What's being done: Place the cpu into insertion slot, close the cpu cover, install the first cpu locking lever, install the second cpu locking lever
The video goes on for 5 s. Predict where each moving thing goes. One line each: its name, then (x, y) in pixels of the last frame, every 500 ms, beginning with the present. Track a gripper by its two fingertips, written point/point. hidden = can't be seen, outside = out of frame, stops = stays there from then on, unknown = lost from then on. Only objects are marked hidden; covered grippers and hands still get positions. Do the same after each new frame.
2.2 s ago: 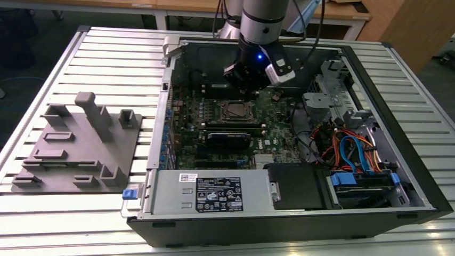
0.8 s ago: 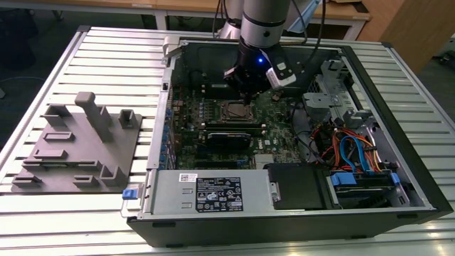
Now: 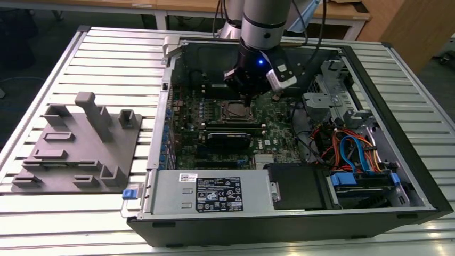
gripper: (246, 108)/(246, 108) (246, 109)/(246, 109) (246, 111)/(246, 111) (246, 111)/(246, 111) (246, 112)/(246, 112) (246, 112)/(246, 112) (246, 112)/(246, 112) (245, 112)/(245, 112) (244, 113)/(244, 113) (244, 115)/(243, 115) (243, 118)/(243, 118)

